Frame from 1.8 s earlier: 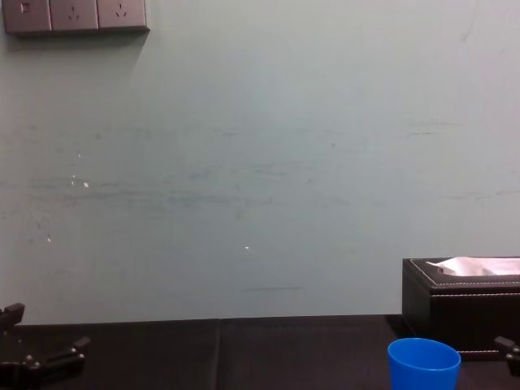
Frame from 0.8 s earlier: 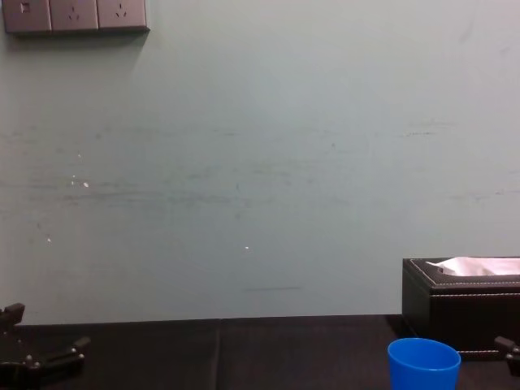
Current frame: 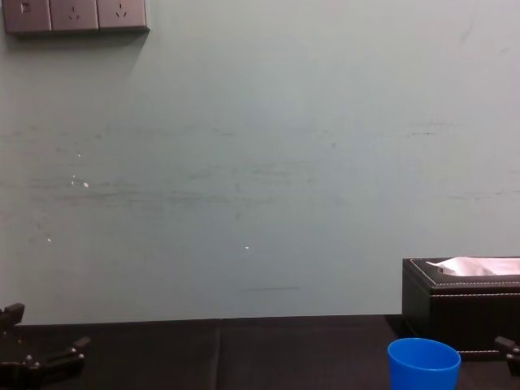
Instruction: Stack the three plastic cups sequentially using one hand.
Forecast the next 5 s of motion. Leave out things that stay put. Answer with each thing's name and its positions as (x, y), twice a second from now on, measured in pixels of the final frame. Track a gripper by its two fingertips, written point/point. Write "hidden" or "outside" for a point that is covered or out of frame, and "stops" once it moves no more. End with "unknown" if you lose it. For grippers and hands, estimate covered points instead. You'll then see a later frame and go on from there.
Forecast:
yellow-green plastic cup: hidden hidden hidden hidden hidden hidden hidden hidden hidden (490, 380) (454, 323)
right gripper: (498, 342)/(518, 319) outside outside outside outside outside outside outside outside outside (417, 334)/(455, 313)

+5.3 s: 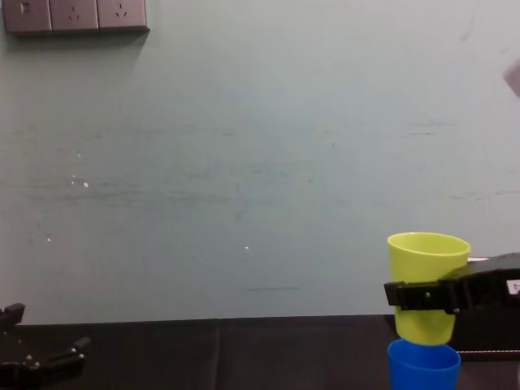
yellow-green plastic cup: (427, 286) (426, 289) (424, 299) (423, 306) (424, 327) (424, 353) (423, 375) stops
right gripper: (388, 293)/(427, 276) (388, 295)/(425, 278) (388, 304)/(424, 286) (388, 312)/(424, 294) (387, 323)/(426, 303) (384, 327)/(431, 304) (383, 327)/(445, 299) (388, 293)/(449, 271) (417, 308)/(477, 281) outside outside

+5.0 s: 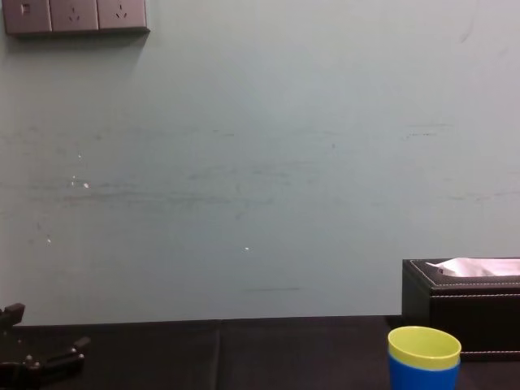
purple plastic cup: hidden hidden hidden hidden hidden hidden hidden hidden hidden (392, 294) (400, 281)
right gripper: outside outside outside outside outside outside outside outside outside (364, 307)/(400, 286) (371, 292)/(405, 274)

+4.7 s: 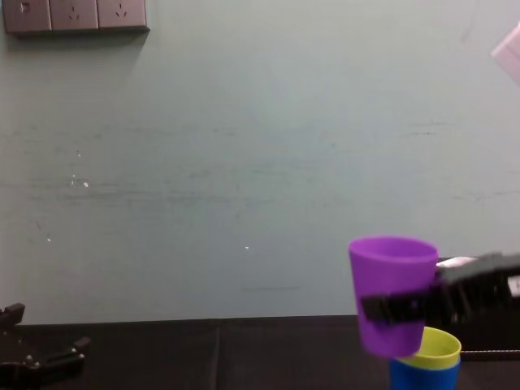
purple plastic cup: (392, 294) (405, 272) (414, 287) (422, 301) (424, 314) (426, 325) (423, 352) (424, 362) stops
right gripper: (364, 307)/(400, 286) (376, 282)/(409, 266) (386, 295)/(418, 278) (394, 309)/(425, 291) (396, 323)/(428, 304) (398, 336)/(429, 316) (396, 339)/(435, 316) (393, 339)/(446, 313) (396, 319)/(454, 295) (413, 290)/(472, 272) (459, 286)/(505, 269)

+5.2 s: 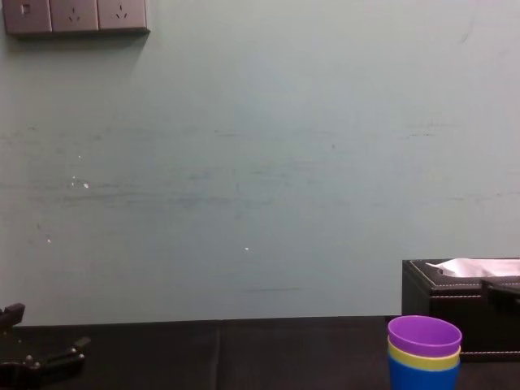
right gripper: (483, 289)/(518, 273) (506, 300)/(518, 283) stops

